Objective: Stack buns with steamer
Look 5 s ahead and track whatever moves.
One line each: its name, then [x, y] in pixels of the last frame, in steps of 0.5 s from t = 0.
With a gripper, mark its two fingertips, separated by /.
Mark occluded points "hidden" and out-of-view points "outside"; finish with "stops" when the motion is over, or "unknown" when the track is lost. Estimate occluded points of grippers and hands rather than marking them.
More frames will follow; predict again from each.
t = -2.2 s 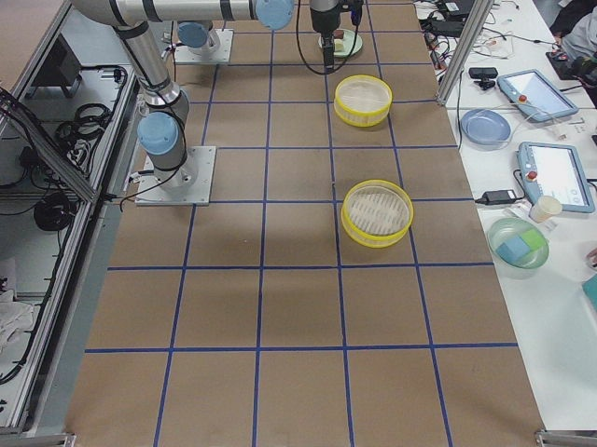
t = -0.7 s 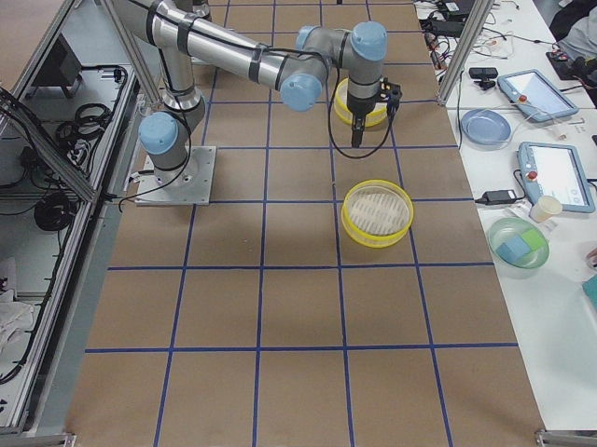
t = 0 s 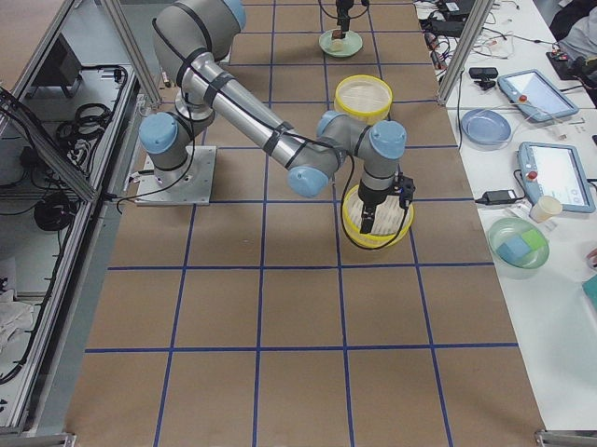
yellow steamer tray: [377, 213] [377, 213] [377, 213] [375, 212] [373, 211] [370, 210] [372, 184] [374, 158] [375, 116] [371, 88] [369, 79]
white bun: [338, 46] [340, 42] [343, 39] [348, 49] [354, 63] [360, 77] hidden hidden hidden hidden hidden
robot's left gripper: [339, 29]/[342, 40] [339, 43]/[342, 52] [346, 42]/[346, 45] [363, 35]/[363, 36] [372, 54]/[373, 54] [367, 75]/[368, 76] [362, 81]/[364, 82] [361, 69]/[371, 72] [365, 43]/[374, 48] [358, 18]/[363, 28] [341, 27]/[347, 37]
robot's right gripper: [366, 209]/[364, 233] [373, 227]/[370, 247] [375, 231]/[373, 251] [372, 238]/[371, 250] [370, 242]/[369, 245] [371, 236]/[371, 239] [372, 211]/[372, 213] [372, 179]/[372, 181] [372, 140]/[372, 142] [363, 103]/[362, 104] [358, 92]/[357, 94]

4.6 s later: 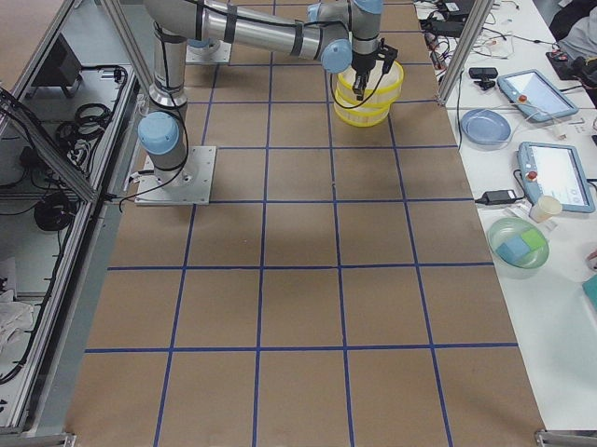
robot's left gripper: [354, 18]/[358, 28] [338, 28]/[345, 39] [333, 30]/[342, 41] [334, 35]/[342, 44] [337, 41]/[340, 44] [347, 38]/[349, 39] [352, 34]/[354, 35] [354, 34]/[355, 35] [358, 33]/[359, 34] [364, 45]/[366, 46] [364, 58]/[366, 59]
robot's right gripper: [360, 98]/[359, 99] [358, 93]/[357, 94] [355, 100]/[354, 101] [356, 104]/[355, 106] [356, 105]/[355, 106] [355, 104]/[355, 106] [355, 104]/[354, 106] [356, 102]/[353, 108] [363, 78]/[355, 96] [333, 48]/[327, 67] [314, 44]/[311, 61]

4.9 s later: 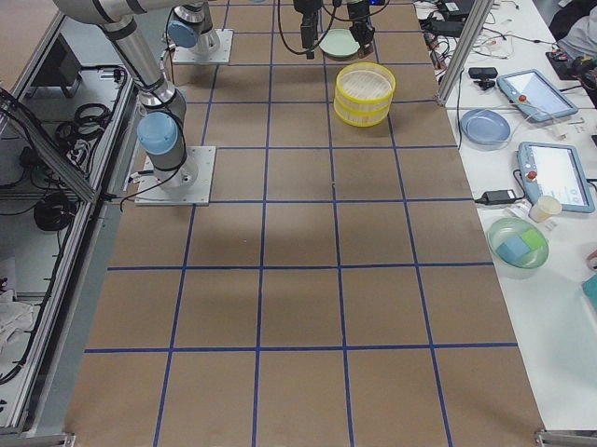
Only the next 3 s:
brown bun: [365, 50] [360, 60] [356, 70] [354, 75] stops
robot's left gripper: [365, 56]/[367, 56] [361, 67]/[363, 68] [355, 65]/[368, 66] [355, 56]/[366, 60] [344, 21]/[350, 33] outside/[326, 1] outside

